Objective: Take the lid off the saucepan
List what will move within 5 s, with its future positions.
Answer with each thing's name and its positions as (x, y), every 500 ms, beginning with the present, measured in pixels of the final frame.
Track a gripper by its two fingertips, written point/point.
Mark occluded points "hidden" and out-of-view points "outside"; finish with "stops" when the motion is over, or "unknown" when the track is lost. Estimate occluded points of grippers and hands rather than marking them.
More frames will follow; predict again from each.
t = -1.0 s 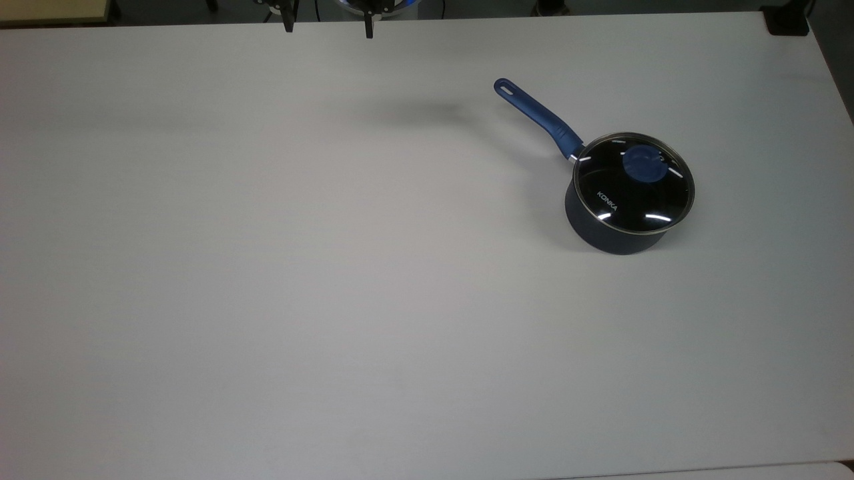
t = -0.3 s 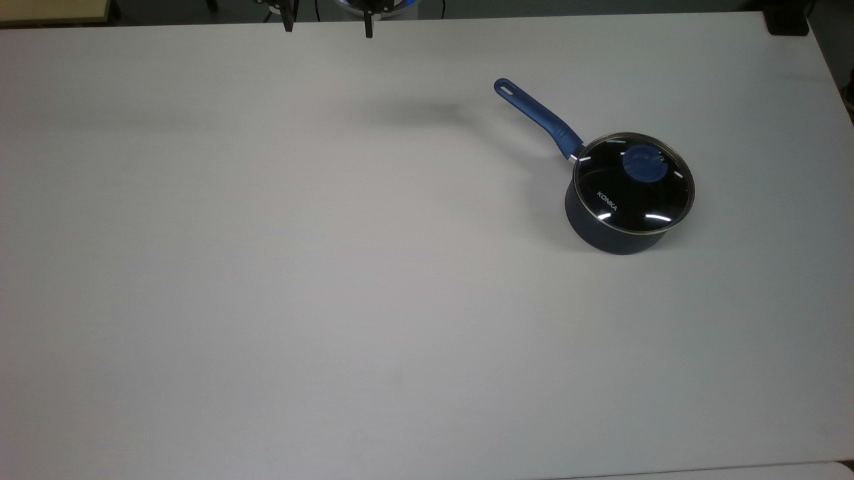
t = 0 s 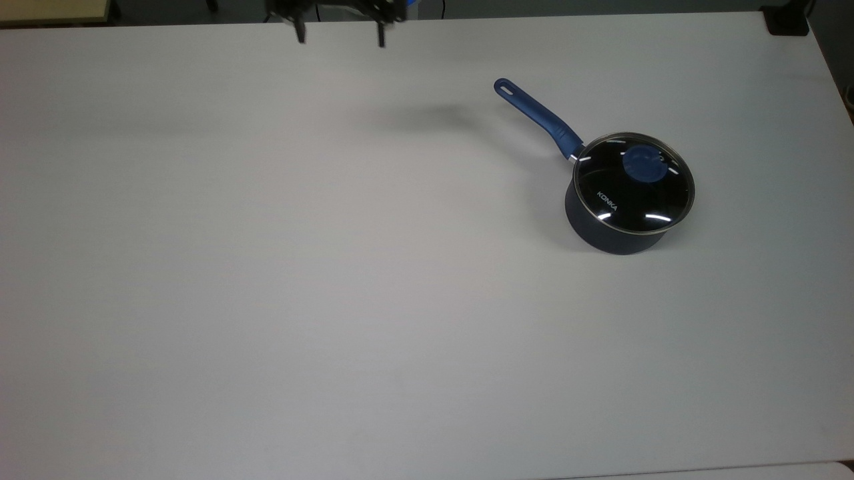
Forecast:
glass lid with blue knob: (634, 181) (634, 181) (634, 181) (634, 181) (634, 181) (634, 183) (638, 184) (631, 192) (485, 209) (353, 184) (349, 176)
gripper: (307, 50)/(377, 51) (434, 82)/(502, 68) (562, 133)/(621, 111) (611, 165)/(667, 148) (615, 167)/(673, 151) (620, 172)/(666, 160) (637, 174)/(673, 163) (626, 180)/(664, 170) (473, 199)/(516, 195) (343, 181)/(382, 179) (339, 172)/(375, 170)

